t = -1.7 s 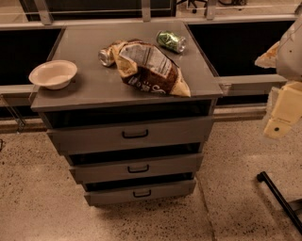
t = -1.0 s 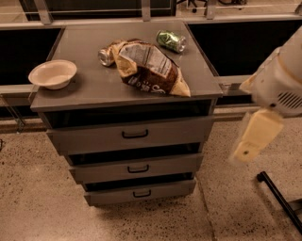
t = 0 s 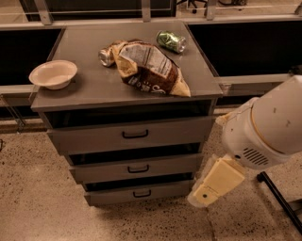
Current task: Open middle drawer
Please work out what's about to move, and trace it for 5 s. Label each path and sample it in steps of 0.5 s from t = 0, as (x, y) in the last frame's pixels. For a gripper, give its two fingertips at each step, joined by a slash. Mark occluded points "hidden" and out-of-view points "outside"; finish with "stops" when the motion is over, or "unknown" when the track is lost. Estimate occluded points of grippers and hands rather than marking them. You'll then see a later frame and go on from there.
robot gripper: (216, 121)/(193, 203) (207, 125)/(188, 208) (203, 141)/(188, 219) (200, 155)/(189, 229) (198, 147)/(197, 215) (198, 140)/(206, 203) (191, 139)/(203, 197) (180, 146)/(199, 195) (174, 159)/(194, 204) (172, 162)/(189, 205) (172, 160)/(186, 198)

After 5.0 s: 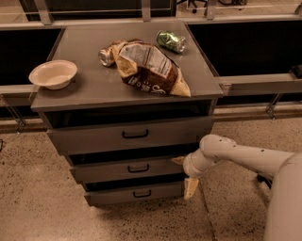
grey drawer with black handle: (136, 162) (136, 162) (136, 162) (136, 162) (136, 162) (136, 163) (136, 168) (137, 174) (137, 175) (137, 177) (137, 180)
robot gripper: (172, 160)/(186, 198) (175, 160)/(188, 197) (176, 158)/(188, 195) (176, 155)/(188, 194) (176, 152)/(187, 193) (173, 153)/(181, 187) (173, 161)/(179, 184) (174, 163)/(181, 186) (174, 151)/(186, 193) (175, 163)/(186, 199) (177, 175)/(186, 204)

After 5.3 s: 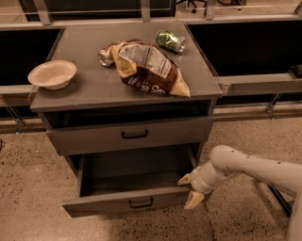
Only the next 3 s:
grey drawer with black handle: (137, 181) (138, 185) (138, 188) (138, 189) (138, 189) (138, 192) (139, 199)
robot gripper: (178, 184)/(185, 208) (180, 178)/(191, 214) (181, 172)/(196, 220) (182, 182)/(194, 223) (183, 192)/(192, 226) (185, 203)/(191, 230) (189, 216)/(195, 234)

